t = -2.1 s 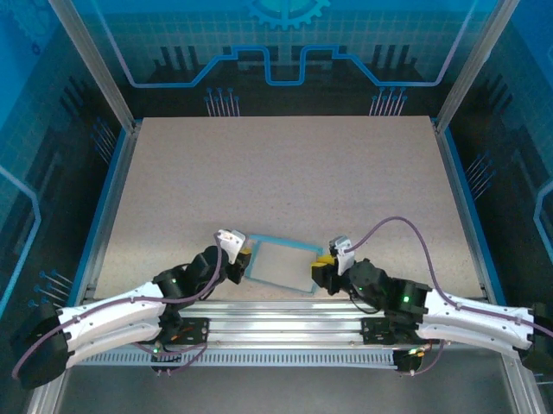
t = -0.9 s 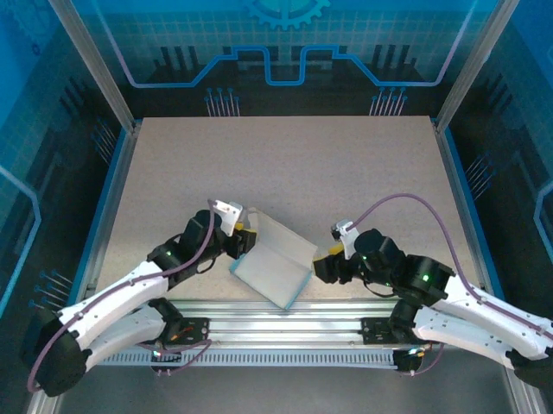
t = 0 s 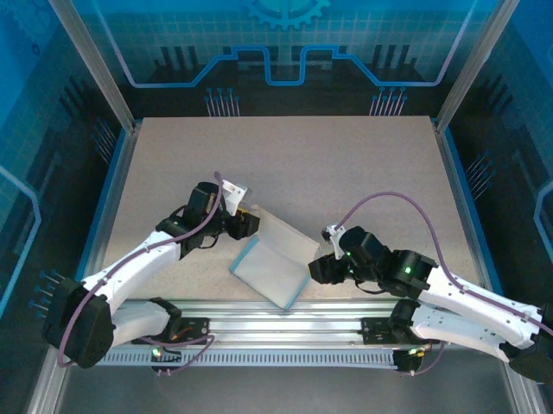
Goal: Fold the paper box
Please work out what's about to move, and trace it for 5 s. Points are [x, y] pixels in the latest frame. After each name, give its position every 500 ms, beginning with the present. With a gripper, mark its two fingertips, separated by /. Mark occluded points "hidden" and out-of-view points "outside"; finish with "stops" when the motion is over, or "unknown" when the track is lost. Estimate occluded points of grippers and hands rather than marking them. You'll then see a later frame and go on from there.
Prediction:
blue paper box: [274, 259] [274, 260] [275, 260] [278, 254] [290, 240] [295, 240] [296, 248] stops
robot's left gripper: [247, 214]/[259, 220] [247, 214]/[258, 220] [254, 215]/[260, 219] [257, 218]/[259, 219] [255, 212]/[257, 213] [259, 217]/[261, 218] [259, 233]/[261, 234] [260, 237]/[262, 239] [258, 242]/[260, 243] [258, 246]/[260, 247] [257, 247]/[261, 249]
robot's right gripper: [311, 266]/[322, 260] [312, 266]/[320, 263] [317, 259]/[322, 258] [322, 249]/[323, 249] [326, 214]/[326, 214] [329, 211]/[330, 211] [331, 227]/[332, 227] [330, 234]/[332, 234] [325, 244]/[330, 244] [323, 261]/[337, 258] [319, 250]/[331, 245]

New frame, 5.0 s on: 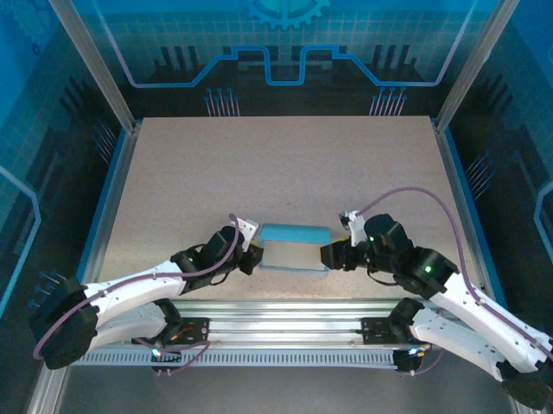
blue paper box: [295, 248] [295, 248] [295, 248] [295, 248] [296, 248] [299, 249] [301, 250] [302, 250] [305, 254] [310, 266] [311, 268]
robot's left gripper: [257, 247]/[261, 249] [253, 248]/[260, 252] [257, 243]/[266, 248] [256, 247]/[267, 252] [260, 251]/[270, 255] [265, 253]/[270, 254] [268, 254]/[272, 255] [267, 254]/[274, 255] [269, 258]/[275, 259] [276, 260]/[278, 260] [271, 262]/[279, 263]
robot's right gripper: [320, 250]/[331, 245] [302, 239]/[312, 236] [302, 249]/[311, 247] [303, 256]/[312, 254] [301, 258]/[310, 256] [301, 260]/[310, 258] [302, 264]/[311, 262] [303, 262]/[312, 260] [303, 261]/[312, 259] [302, 261]/[311, 259] [318, 260]/[330, 259]

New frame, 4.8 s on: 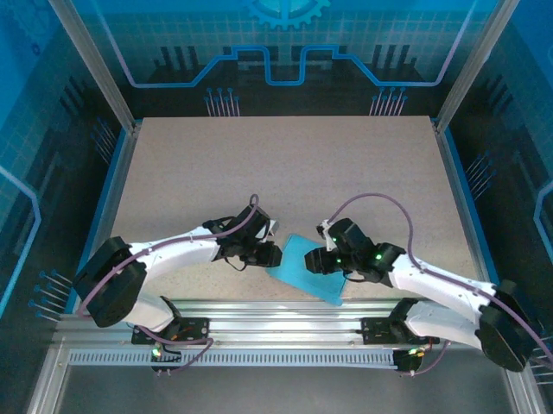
blue paper box: [310, 268] [311, 268] [309, 269] [303, 265] [295, 253] [292, 244] [293, 246] [294, 247] [294, 249] [293, 250] [291, 245]
robot's left gripper: [272, 261]/[279, 261] [274, 261]/[281, 263] [276, 267]/[281, 268] [268, 267]/[273, 268] [259, 259]/[265, 260] [257, 247]/[265, 247] [257, 249]/[268, 250] [260, 250]/[269, 250] [259, 254]/[269, 255] stops
robot's right gripper: [307, 260]/[316, 258] [334, 276]/[350, 276] [333, 284]/[345, 286] [326, 271]/[337, 273] [319, 255]/[326, 256] [317, 252]/[328, 251] [316, 250]/[331, 249] [319, 254]/[329, 254] [316, 258]/[326, 258] [317, 261]/[322, 261] [315, 255]/[320, 255]

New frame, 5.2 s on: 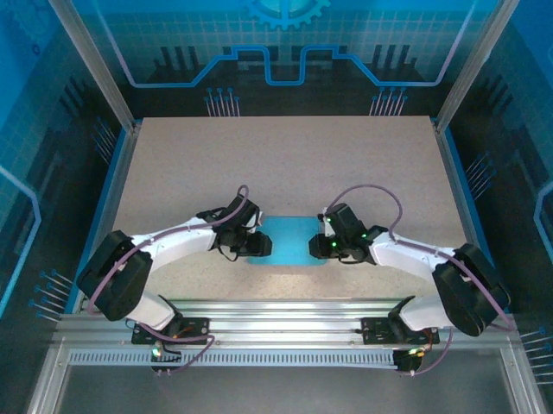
robot's left gripper: [258, 251]/[268, 251] [261, 240]/[271, 241] [262, 246]/[272, 247] [260, 238]/[274, 239] [244, 244]/[270, 247] [245, 249]/[271, 250] [250, 253]/[275, 253] [253, 248]/[279, 248] [252, 246]/[278, 246] [253, 244]/[279, 244] [255, 242]/[280, 242]
robot's right gripper: [312, 248]/[317, 248] [306, 243]/[312, 242] [307, 249]/[313, 248] [302, 245]/[321, 242] [305, 241]/[329, 236] [302, 250]/[326, 248] [300, 250]/[323, 249] [299, 249]/[323, 248] [300, 248]/[324, 247] stops

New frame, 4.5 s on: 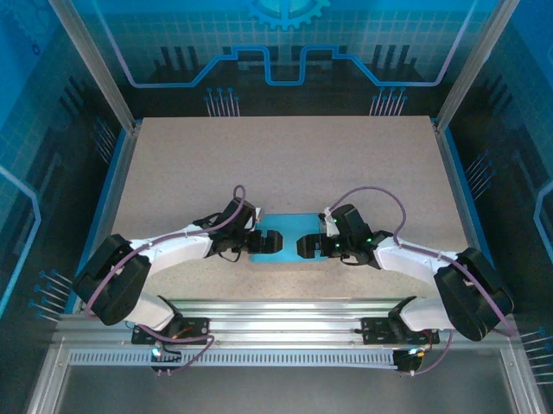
blue paper box: [289, 238] [290, 237] [291, 237] [292, 239] [292, 240] [293, 238] [294, 235] [295, 235] [294, 242] [294, 253] [293, 257]
robot's left gripper: [253, 244]/[279, 244] [255, 243]/[280, 242] [255, 240]/[280, 240] [256, 238]/[280, 234] [256, 240]/[280, 233] [257, 233]/[282, 226] [259, 230]/[283, 222] [259, 226]/[284, 219] [256, 222]/[281, 218] [252, 228]/[276, 226] [253, 230]/[277, 227]
robot's right gripper: [299, 247]/[323, 245] [299, 246]/[322, 244] [304, 240]/[327, 238] [305, 237]/[329, 237] [307, 237]/[331, 237] [306, 235]/[331, 237] [309, 228]/[332, 232] [309, 227]/[333, 231] [309, 226]/[333, 230] [311, 233]/[333, 235] [310, 235]/[332, 236]

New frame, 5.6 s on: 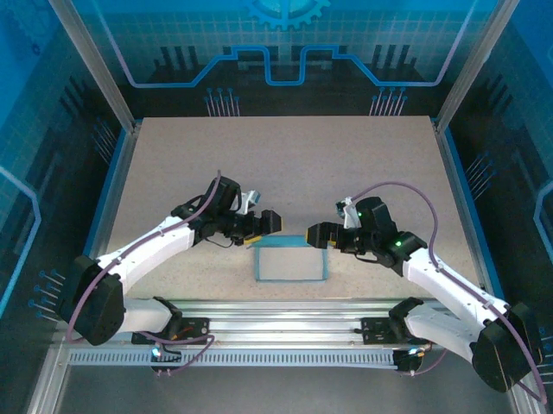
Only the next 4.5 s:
robot's left gripper: [261, 236]/[282, 229] [249, 243]/[273, 236] [254, 244]/[278, 238] [259, 244]/[280, 236] [259, 234]/[281, 226] [260, 237]/[282, 230] [259, 253]/[280, 247] [258, 258]/[278, 252] [257, 261]/[272, 257] [258, 263]/[270, 260]
robot's right gripper: [307, 236]/[328, 239] [308, 235]/[328, 240] [307, 237]/[328, 242] [307, 236]/[326, 242] [305, 226]/[326, 230] [308, 234]/[327, 238] [313, 245]/[327, 248] [317, 248]/[327, 250] [319, 253]/[325, 253] [320, 254]/[325, 254]

